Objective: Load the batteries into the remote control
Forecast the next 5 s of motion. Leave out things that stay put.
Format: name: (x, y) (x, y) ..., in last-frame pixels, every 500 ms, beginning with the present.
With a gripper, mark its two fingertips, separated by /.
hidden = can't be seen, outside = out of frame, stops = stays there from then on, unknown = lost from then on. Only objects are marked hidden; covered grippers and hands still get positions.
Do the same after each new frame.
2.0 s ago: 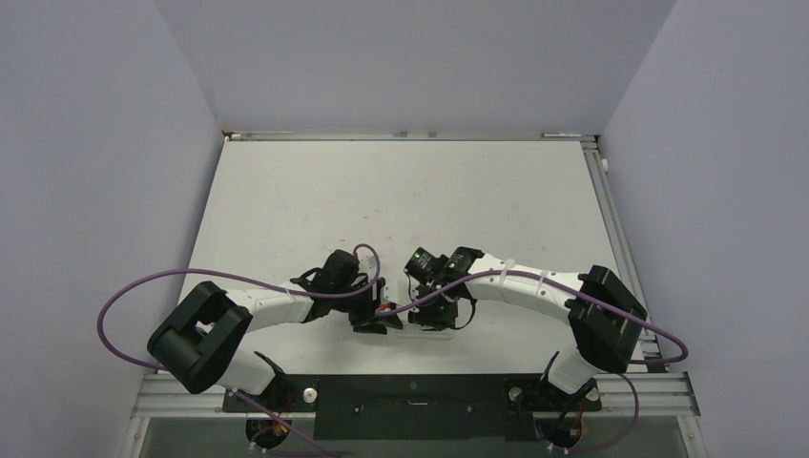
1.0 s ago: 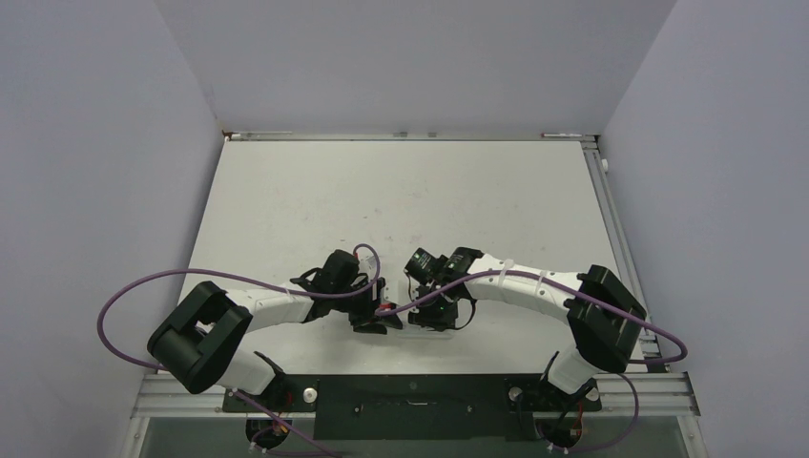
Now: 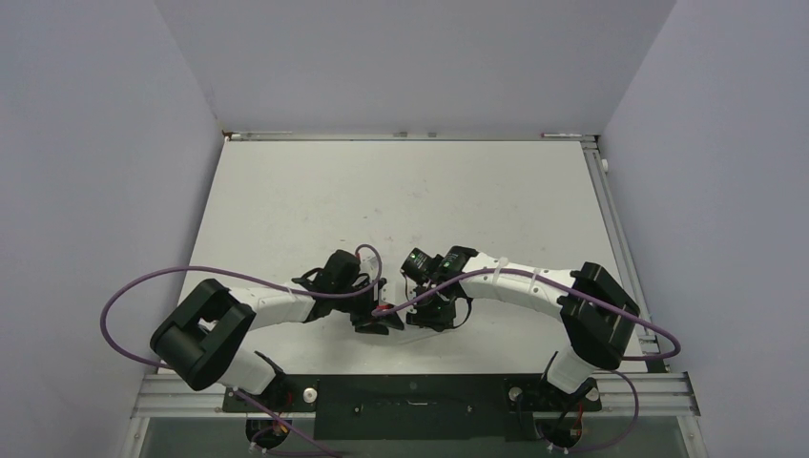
robot's right gripper: (438, 329)/(437, 320) (439, 329)/(438, 320) (441, 331)/(440, 321) (442, 332)/(441, 323) (442, 332)/(441, 323) (442, 333)/(441, 322) (438, 333)/(437, 320) (431, 313)/(434, 301) (437, 309)/(440, 306) (438, 319)/(442, 317) (439, 329)/(443, 328)

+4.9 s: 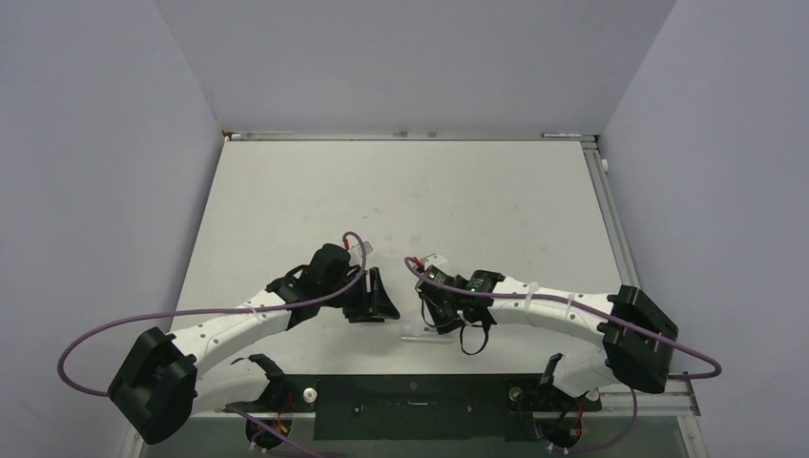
white remote control: (427, 332) (427, 332) (427, 332) (427, 332) (427, 332) (427, 332) (427, 331) (426, 331) (426, 319) (422, 298) (413, 294)
robot's left gripper: (384, 318)/(398, 314) (382, 320)/(396, 316) (380, 319)/(395, 316) (369, 301)/(389, 297) (354, 288)/(379, 288) (338, 287)/(367, 289) (335, 289)/(363, 291) (334, 290)/(362, 292) (333, 290)/(361, 292) (342, 293)/(368, 294) (364, 294)/(383, 294)
robot's right gripper: (438, 327)/(442, 325) (434, 329)/(438, 327) (436, 326)/(442, 323) (422, 294)/(443, 284) (422, 313)/(444, 287) (428, 334)/(439, 303) (432, 345)/(438, 316) (433, 344)/(437, 324) (433, 333)/(441, 315) (425, 310)/(436, 297) (410, 309)/(418, 300)

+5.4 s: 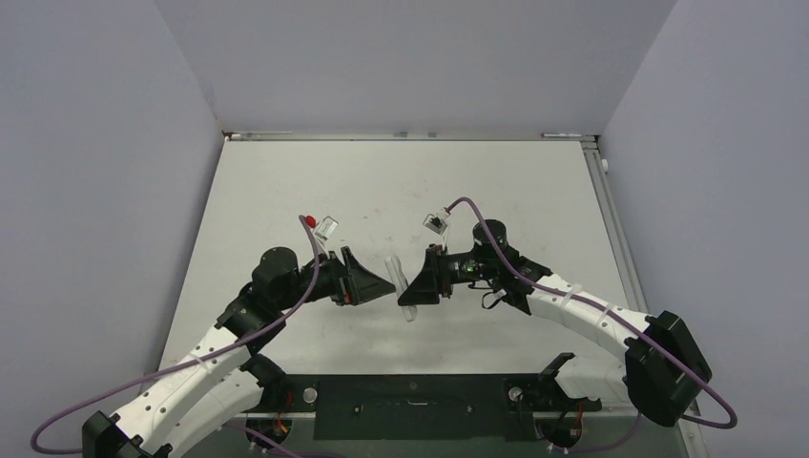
white remote control: (401, 287) (394, 287) (392, 287) (391, 286) (392, 285) (393, 284) (398, 295) (403, 303) stops
robot's left gripper: (379, 285)/(394, 285) (385, 274)/(396, 275) (390, 269)/(396, 270) (391, 270)/(394, 271) (391, 272)/(394, 271) (388, 273)/(397, 269) (395, 285)/(410, 282) (398, 293)/(415, 291) (398, 296)/(415, 294) (395, 298)/(421, 295) (393, 279)/(425, 276)
robot's right gripper: (399, 300)/(403, 294) (393, 301)/(394, 295) (390, 303)/(391, 297) (389, 299)/(389, 294) (393, 301)/(397, 292) (415, 297)/(432, 284) (450, 279)/(476, 271) (461, 279)/(488, 272) (467, 280)/(495, 273) (472, 280)/(501, 274) (475, 272)/(505, 268)

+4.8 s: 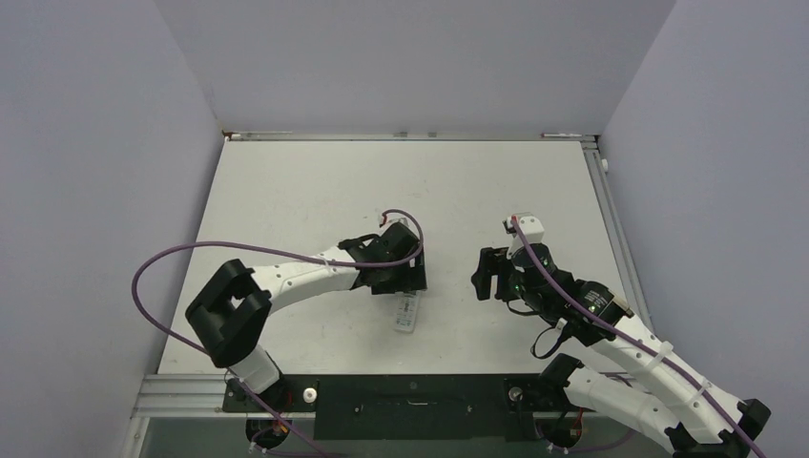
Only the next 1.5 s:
robot's left gripper: (395, 290)/(424, 287) (382, 268)/(419, 266) (352, 251)/(389, 253) (321, 249)/(359, 255)
robot's right gripper: (474, 278)/(503, 272) (473, 262)/(505, 258) (473, 251)/(514, 247) (482, 244)/(525, 242)

